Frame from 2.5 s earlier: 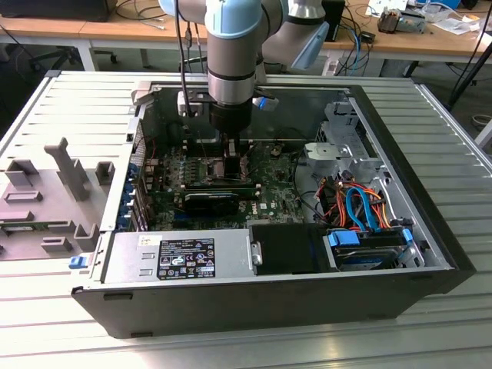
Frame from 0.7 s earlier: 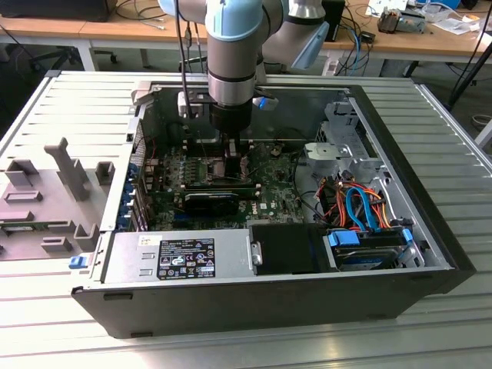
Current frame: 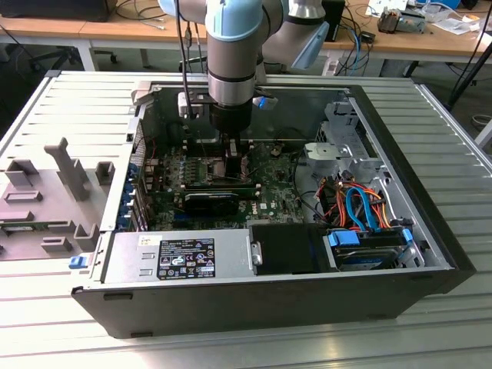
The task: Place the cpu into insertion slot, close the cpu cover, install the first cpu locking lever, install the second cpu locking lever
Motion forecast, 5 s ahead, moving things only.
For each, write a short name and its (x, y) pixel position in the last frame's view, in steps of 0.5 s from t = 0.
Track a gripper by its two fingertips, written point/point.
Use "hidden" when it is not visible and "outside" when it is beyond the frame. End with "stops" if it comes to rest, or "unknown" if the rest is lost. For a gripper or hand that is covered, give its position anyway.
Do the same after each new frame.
gripper: (227, 161)/(230, 178) (228, 161)/(230, 178) (227, 161)/(230, 178) (228, 161)/(231, 178) (227, 161)/(231, 178) (228, 156)/(231, 174) (228, 158)/(230, 171) stops

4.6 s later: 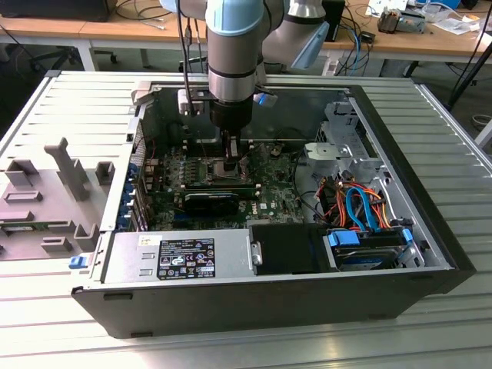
gripper: (229, 168)/(229, 168) (229, 169)/(229, 169) (229, 168)/(229, 168) (229, 165)/(229, 165) (232, 164)/(232, 164) (233, 160)/(233, 160) stops

